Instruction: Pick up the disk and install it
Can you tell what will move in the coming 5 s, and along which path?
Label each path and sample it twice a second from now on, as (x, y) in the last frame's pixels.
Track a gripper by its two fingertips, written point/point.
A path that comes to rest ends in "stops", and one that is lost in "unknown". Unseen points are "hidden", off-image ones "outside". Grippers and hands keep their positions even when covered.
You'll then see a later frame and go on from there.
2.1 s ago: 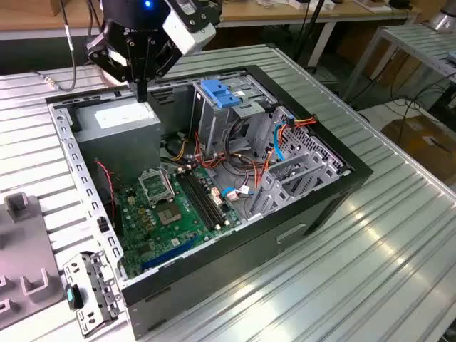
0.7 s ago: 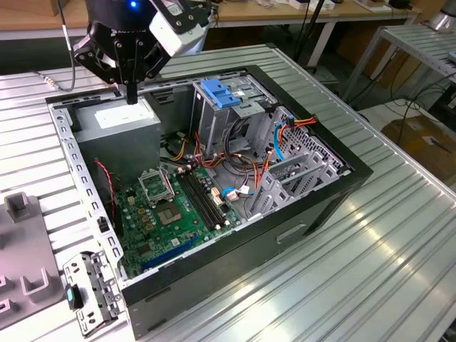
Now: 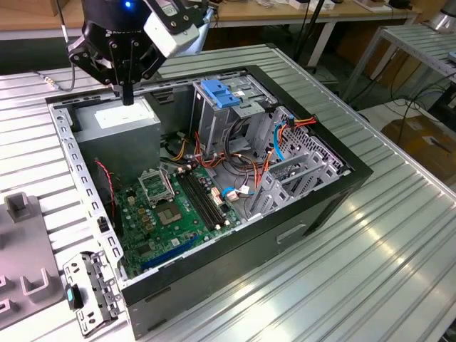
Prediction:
gripper: (131, 105)/(130, 105) (127, 105)/(127, 105) (122, 107)/(122, 107) (117, 108)/(117, 108) (111, 109)/(110, 109) (103, 111)/(102, 111) (92, 112)/(91, 112) (91, 112)/(90, 112) (88, 111)/(88, 111) (82, 109)/(81, 109) (71, 109)/(70, 110)

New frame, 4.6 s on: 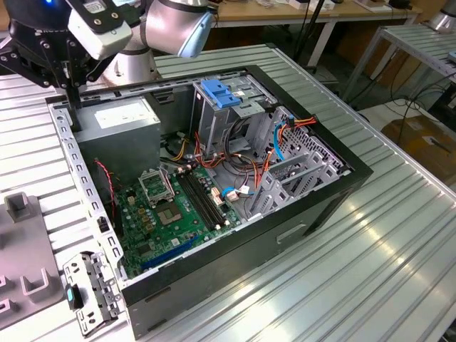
gripper: (80, 109)/(79, 109) (69, 110)/(68, 110) (66, 110)/(66, 110) (66, 110)/(65, 110) (60, 111)/(60, 111) (53, 113)/(52, 113) (47, 114)/(46, 114) (37, 116)/(37, 116) (29, 118)/(29, 118) (23, 119)/(22, 119) (16, 121)/(16, 121)

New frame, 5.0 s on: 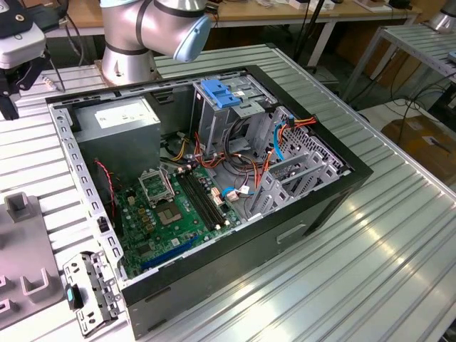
gripper: (16, 121)/(16, 121) (9, 122)/(9, 122) (0, 124)/outside outside outside outside outside outside outside outside outside

